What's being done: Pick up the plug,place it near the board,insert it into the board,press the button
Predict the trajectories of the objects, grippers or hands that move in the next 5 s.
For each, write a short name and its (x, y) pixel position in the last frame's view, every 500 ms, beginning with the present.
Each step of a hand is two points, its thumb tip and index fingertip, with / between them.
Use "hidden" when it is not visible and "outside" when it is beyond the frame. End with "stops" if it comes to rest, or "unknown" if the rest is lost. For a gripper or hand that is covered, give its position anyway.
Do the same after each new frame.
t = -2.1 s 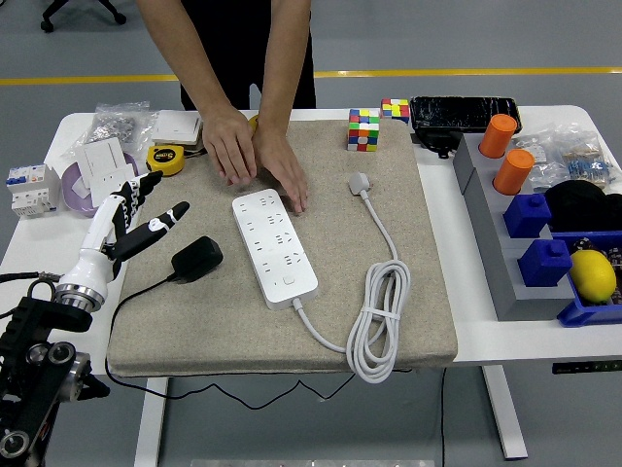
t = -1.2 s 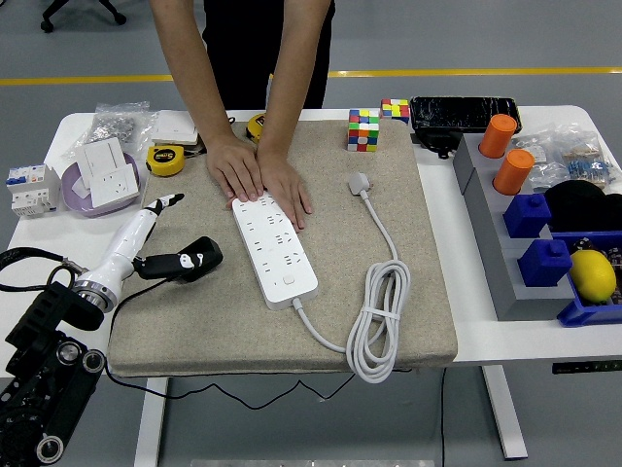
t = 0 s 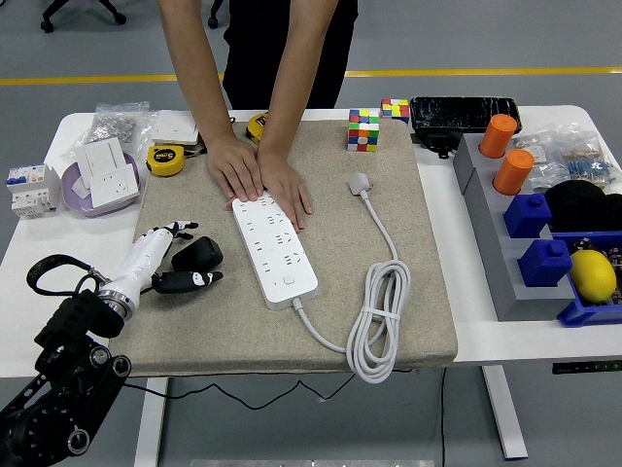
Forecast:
black power adapter plug: (197, 258) (198, 259) (201, 250) (223, 240) (238, 241) stops
white and black robot hand: (222, 275)/(196, 225) (219, 272)/(198, 243) (223, 260)/(201, 235) (245, 252)/(223, 223) (258, 255)/(238, 224) (259, 256)/(239, 225) (259, 258)/(240, 227) (259, 261)/(241, 226) (263, 259)/(245, 214) (262, 240)/(245, 197) (249, 218)/(237, 198)

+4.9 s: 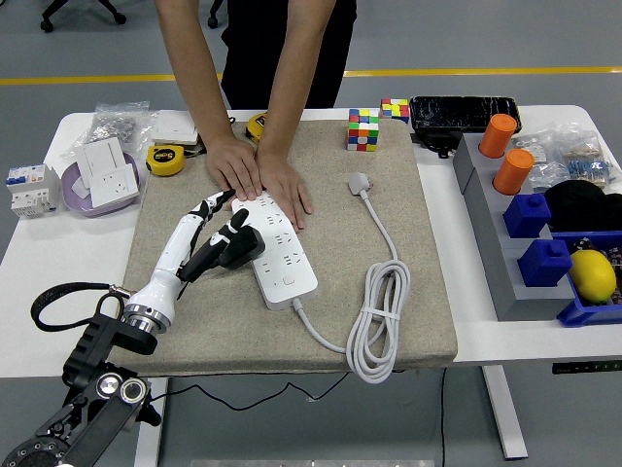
white and black robot hand: (245, 212)/(233, 193) (274, 247)/(259, 220) (299, 267)/(280, 232) (311, 279)/(288, 239) (330, 269)/(311, 215) (328, 310)/(317, 256) (295, 307)/(303, 276) (281, 305)/(298, 275) (276, 304)/(292, 277) (275, 306)/(291, 282) (276, 306)/(293, 282)

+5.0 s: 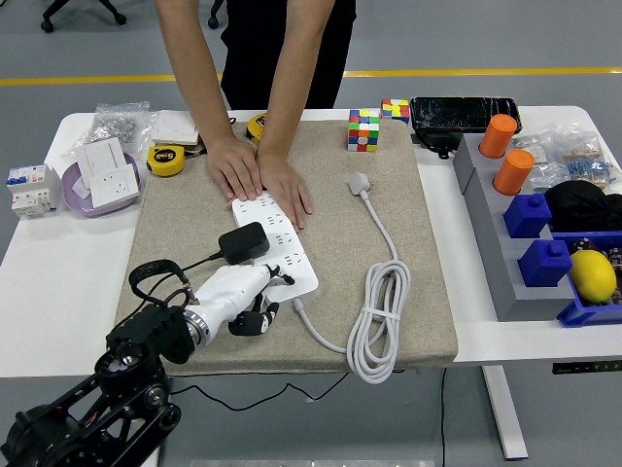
white and black robot hand: (276, 306)/(293, 282) (275, 306)/(293, 282) (279, 296)/(296, 272) (288, 276)/(296, 253) (293, 278)/(289, 248) (296, 302)/(297, 249) (283, 307)/(293, 273) (276, 300)/(289, 282) (278, 302)/(290, 282) (280, 302)/(291, 275) (282, 304)/(295, 273)

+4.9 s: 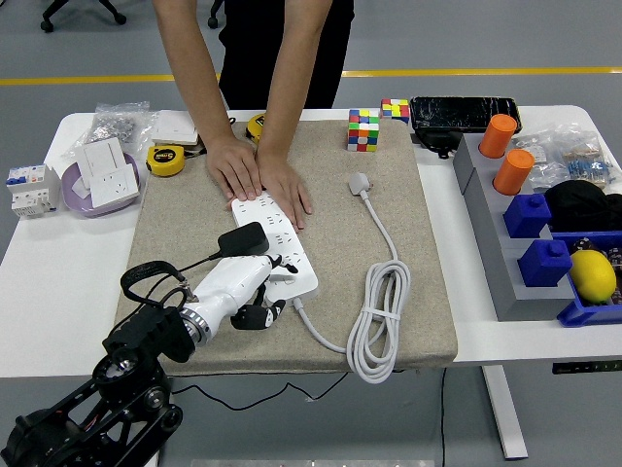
black power adapter plug: (243, 242) (243, 242) (243, 242) (243, 242) (243, 242) (243, 242) (243, 242) (242, 242) (240, 235) (219, 233) (201, 242)
white and black robot hand: (283, 303)/(296, 271) (277, 309)/(292, 277) (277, 304)/(291, 273) (272, 263)/(283, 235) (270, 230)/(263, 187) (283, 248)/(258, 187) (270, 258)/(257, 212) (261, 254)/(252, 218) (258, 245)/(249, 215) (237, 240)/(226, 212) (223, 243)/(210, 215)

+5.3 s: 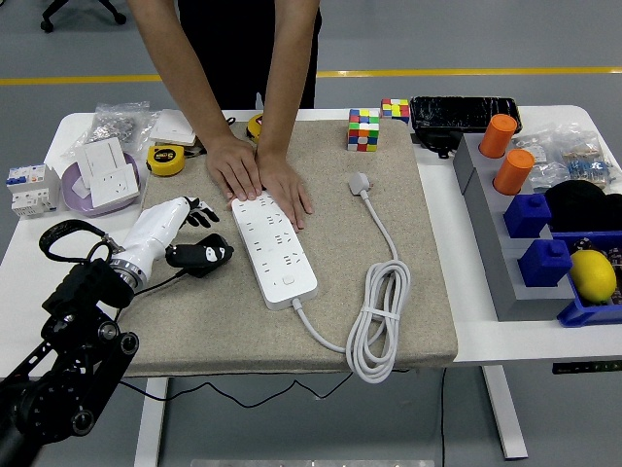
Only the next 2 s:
white and black robot hand: (231, 249)/(218, 220) (219, 168)/(207, 147) (129, 171)/(161, 172) (114, 180)/(146, 183) (127, 178)/(153, 182)
human hand on the left: (257, 172)/(259, 194) (255, 156)/(257, 179) (242, 23)/(239, 32) outside outside
human hand on the right: (228, 205)/(296, 232) (226, 201)/(299, 229) (336, 45)/(342, 56) outside outside

